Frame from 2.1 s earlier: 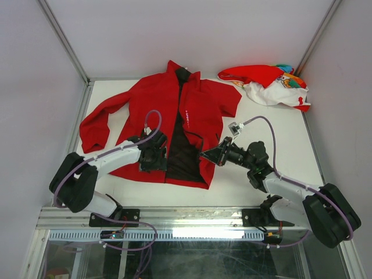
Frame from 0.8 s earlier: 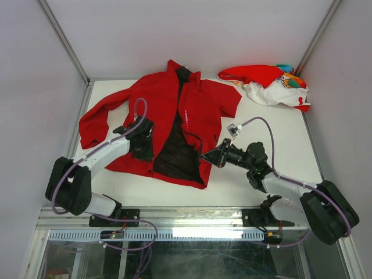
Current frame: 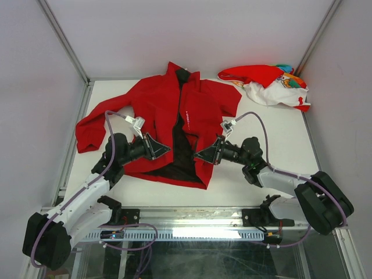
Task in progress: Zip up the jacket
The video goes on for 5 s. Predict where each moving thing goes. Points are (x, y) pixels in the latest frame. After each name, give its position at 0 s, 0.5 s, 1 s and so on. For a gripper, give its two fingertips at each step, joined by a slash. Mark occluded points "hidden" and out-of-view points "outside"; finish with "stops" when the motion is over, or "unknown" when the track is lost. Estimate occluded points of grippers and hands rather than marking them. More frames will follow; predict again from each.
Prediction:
right gripper: (194, 154)/(194, 156) (185, 153)/(185, 155) (183, 154)/(183, 156) (181, 156)/(181, 157) (181, 155)/(181, 157) stops

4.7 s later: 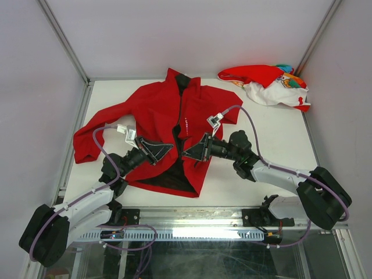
left gripper: (173, 145)/(172, 146) (172, 144)/(172, 146) (172, 143)/(171, 145) (172, 143)/(171, 145) (172, 143)/(171, 145) (172, 145)/(172, 147) (173, 148)/(173, 149) (174, 150)/(173, 152) stops

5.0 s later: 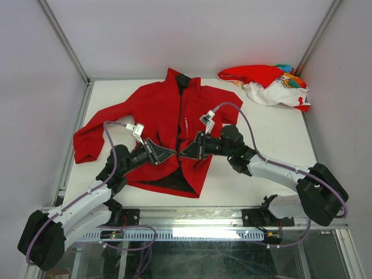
left gripper: (176, 152)/(175, 153) (176, 153)/(176, 155) (176, 153)/(176, 155) (176, 154)/(176, 156) (179, 156)/(179, 158) (182, 159)/(182, 160) (183, 158)/(183, 160) (184, 156)/(184, 158) (183, 157)/(183, 158) (181, 154)/(181, 156) (182, 153)/(182, 155)
right gripper: (178, 153)/(178, 155) (180, 151)/(180, 152) (180, 150)/(180, 151) (180, 151)/(180, 152) (181, 152)/(181, 153) (184, 152)/(184, 154) (184, 152)/(184, 154) (186, 149)/(186, 150) (186, 148)/(186, 150) (182, 149)/(182, 151) (182, 148)/(182, 150)

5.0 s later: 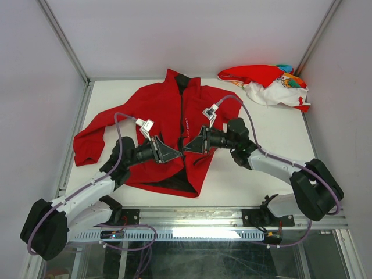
red jacket: (165, 131) (166, 130) (166, 132) (167, 133) (167, 134) (167, 134) (167, 134) (167, 134) (167, 134) (168, 134) (178, 135)
left gripper: (182, 153)/(182, 155) (184, 152)/(184, 153) (185, 165)/(185, 167) (185, 167)/(185, 169) (185, 168)/(185, 170) (184, 169)/(184, 171) (184, 169)/(184, 171) (182, 168)/(182, 170) (180, 169)/(180, 171) (177, 171)/(177, 173) (174, 175)/(174, 177)
right gripper: (183, 148)/(183, 150) (184, 144)/(184, 145) (197, 131)/(193, 138) (191, 153)/(189, 159) (186, 169)/(186, 173) (185, 169)/(185, 172) (184, 168)/(184, 170) (183, 166)/(183, 168) (182, 158)/(182, 160) (192, 124)/(193, 126) (205, 101)/(207, 102)

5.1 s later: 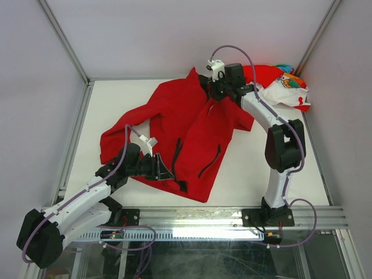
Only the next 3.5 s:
red jacket: (181, 135) (184, 146) (182, 149) (180, 157) (185, 150) stops
left gripper: (174, 177)/(174, 178) (191, 135)/(174, 113) (199, 137)/(197, 138) (191, 150)/(190, 152) (187, 120)/(179, 106) (168, 120)/(151, 105) (132, 134)/(111, 130) (133, 135)/(110, 134)
right gripper: (209, 96)/(210, 98) (201, 104)/(202, 106) (200, 109)/(201, 110) (217, 98)/(218, 99) (238, 83)/(242, 89) (249, 95)/(267, 109) (263, 130)/(289, 129) (264, 134)/(290, 135)

